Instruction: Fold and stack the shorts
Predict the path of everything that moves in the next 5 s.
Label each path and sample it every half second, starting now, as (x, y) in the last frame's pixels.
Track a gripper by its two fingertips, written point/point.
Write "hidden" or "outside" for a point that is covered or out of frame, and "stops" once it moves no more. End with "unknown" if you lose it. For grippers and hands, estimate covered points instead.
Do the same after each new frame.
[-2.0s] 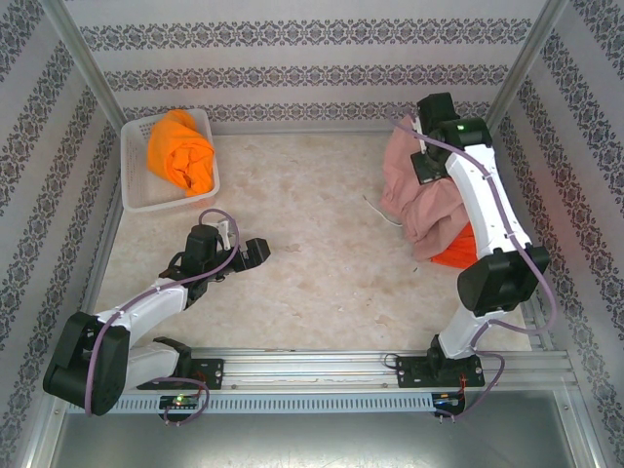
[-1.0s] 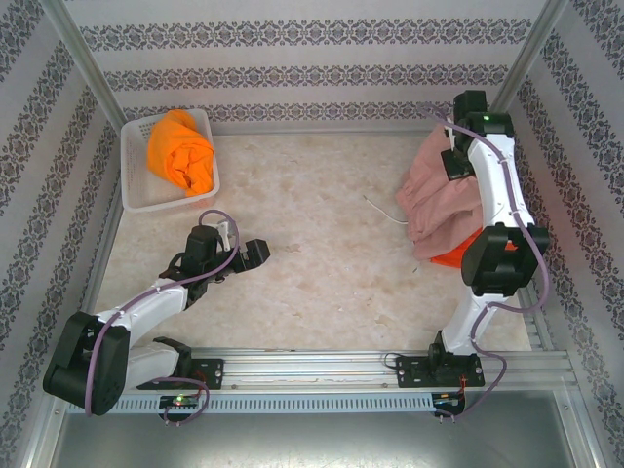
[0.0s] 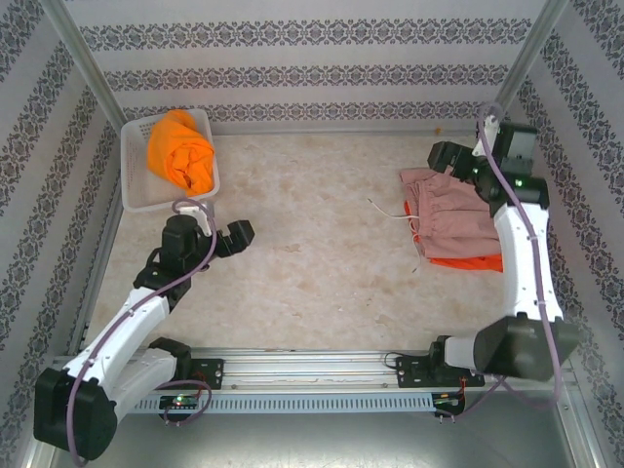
bright orange shorts: (180, 153) (180, 153) (181, 153) (182, 154) (171, 117) (235, 112) (291, 154) (311, 159) (322, 184) (335, 233) (335, 233)
robot's left gripper: (222, 232)/(249, 226) (150, 178)/(183, 161) (144, 162)/(169, 140) (173, 160)/(181, 150) (159, 101)/(159, 100) (215, 66)/(216, 65) (291, 123)/(292, 123) (314, 112)/(316, 112) (316, 209)/(333, 225) (285, 193)/(318, 215) (271, 209)/(303, 225)
robot's right gripper: (437, 153)/(472, 164) (409, 185)/(429, 200) (409, 194)/(428, 208) (408, 202)/(426, 215) (407, 203)/(426, 217) (408, 203)/(426, 216) (408, 202)/(426, 215) (408, 196)/(424, 211) (411, 203)/(429, 216) (412, 217)/(426, 235) (378, 243)/(400, 257)

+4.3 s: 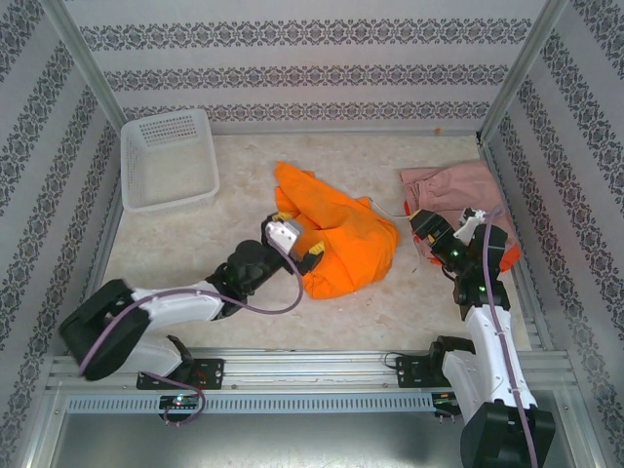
bright orange shorts: (335, 233) (335, 233) (337, 222) (343, 170) (341, 198) (339, 217) (339, 217) (339, 217) (336, 203) (333, 202) (332, 214)
robot's left gripper: (292, 218)/(321, 242) (273, 201)/(306, 219) (269, 211)/(301, 225) (253, 206)/(287, 217) (240, 212)/(274, 220) (241, 217)/(276, 223) (237, 217)/(271, 221) (232, 218)/(265, 219) (227, 219)/(260, 218) (218, 217)/(251, 215) (222, 227)/(252, 221)
robot's right gripper: (414, 214)/(428, 231) (386, 237)/(407, 252) (373, 240)/(380, 244) (368, 134)/(368, 134) (353, 251)/(370, 240) (359, 242)/(383, 241) (336, 256)/(358, 257) (332, 266)/(344, 265) (332, 224)/(332, 224) (316, 157)/(316, 157) (390, 255)/(391, 255)

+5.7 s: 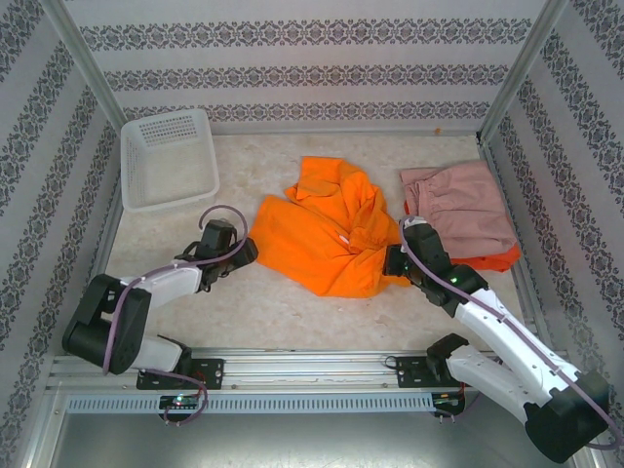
bright orange shorts: (330, 232) (330, 232) (326, 211) (319, 177) (313, 135) (309, 150) (307, 202) (306, 233) (308, 234) stops
robot's left gripper: (232, 256)/(251, 248) (246, 247)/(254, 244) (246, 234)/(246, 234) (215, 130)/(215, 130) (172, 32)/(172, 32) (192, 210)/(192, 209) (182, 248)/(199, 237) (210, 240)/(233, 224) (219, 259)/(242, 243) (207, 231)/(234, 217) (225, 176)/(253, 165)
robot's right gripper: (391, 250)/(391, 250) (394, 252)/(394, 252) (394, 245)/(394, 245) (377, 124)/(377, 124) (393, 35)/(393, 35) (386, 182)/(388, 182) (374, 256)/(385, 256) (334, 255)/(354, 258) (325, 282)/(348, 285) (339, 285)/(364, 288) (358, 288)/(386, 286)

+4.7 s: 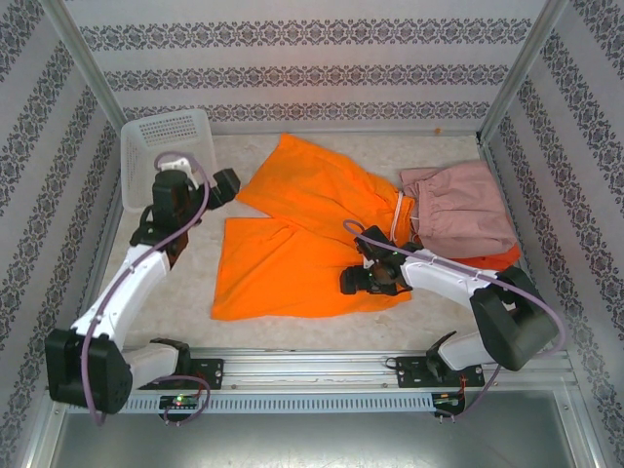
bright orange shorts: (310, 235) (310, 237) (310, 237) (310, 237) (310, 238) (310, 238) (305, 241) (300, 244) (297, 246) (292, 250) (289, 254)
white plastic basket: (170, 161) (170, 161) (162, 160) (156, 159) stops
robot's left gripper: (203, 188)/(232, 176) (233, 182)/(260, 171) (228, 184)/(256, 174) (208, 190)/(236, 178) (229, 194)/(257, 186) (249, 239)/(275, 229) (242, 243)/(266, 231) (220, 256)/(245, 241) (218, 257)/(243, 242) (219, 230)/(244, 217) (225, 205)/(249, 191)
robot's right gripper: (347, 287)/(374, 287) (359, 285)/(387, 283) (361, 282)/(389, 281) (359, 282)/(387, 281) (364, 238)/(391, 243) (346, 205)/(370, 213) (326, 204)/(348, 211) (297, 194)/(319, 200) (284, 190)/(305, 197) (265, 200)/(286, 206) (263, 181)/(286, 185)

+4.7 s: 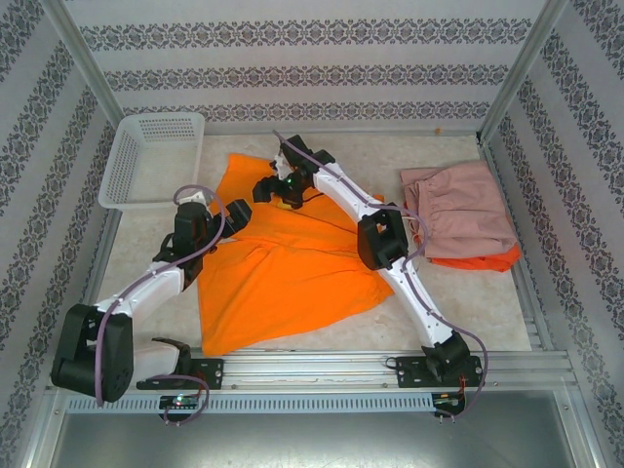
bright orange shorts: (289, 254) (289, 254) (289, 254) (289, 252) (286, 241) (286, 238) (286, 238) (286, 238) (287, 233) (287, 226) (287, 226)
robot's left gripper: (220, 219)/(244, 205) (229, 209)/(252, 195) (232, 216)/(252, 199) (233, 217)/(254, 201) (232, 202)/(254, 187) (223, 179)/(245, 164) (209, 243)/(232, 227) (213, 274)/(237, 256) (218, 258)/(243, 242) (217, 240)/(242, 225) (192, 252)/(220, 235)
robot's right gripper: (258, 201)/(279, 206) (278, 147)/(301, 150) (335, 188)/(360, 194) (345, 199)/(369, 206) (339, 181)/(362, 189) (340, 164)/(364, 174) (360, 202)/(386, 210) (357, 239)/(381, 247) (348, 243)/(371, 253) (348, 236)/(369, 248) (357, 230)/(377, 243)

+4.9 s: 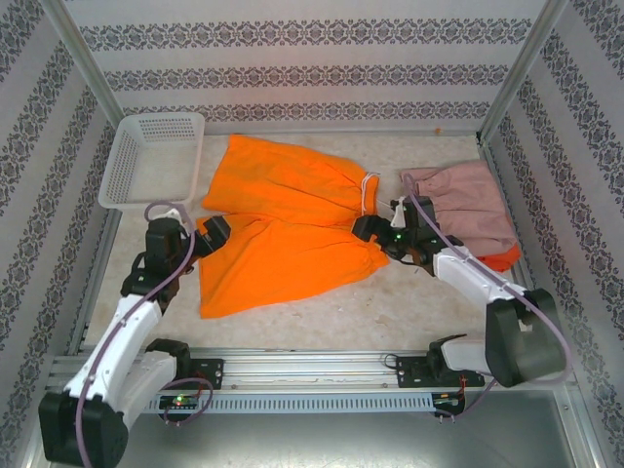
bright orange shorts: (287, 226) (287, 226) (287, 226) (287, 226) (287, 225) (287, 224) (284, 218) (281, 211) (286, 211) stops
robot's left gripper: (196, 238)/(223, 223) (195, 296)/(217, 278) (197, 308)/(214, 294) (199, 319)/(212, 309) (210, 304)/(210, 303) (214, 296)/(214, 296) (208, 271)/(209, 271) (181, 226)/(181, 226) (205, 163)/(205, 163) (213, 155)/(214, 155) (197, 143)/(223, 122)
robot's right gripper: (354, 229)/(374, 242) (362, 241)/(383, 254) (364, 241)/(385, 255) (365, 243)/(385, 257) (375, 250)/(395, 263) (377, 259)/(389, 267) (378, 252)/(379, 252) (385, 229)/(385, 229) (389, 207)/(389, 207) (383, 189)/(383, 189) (389, 156)/(399, 176)

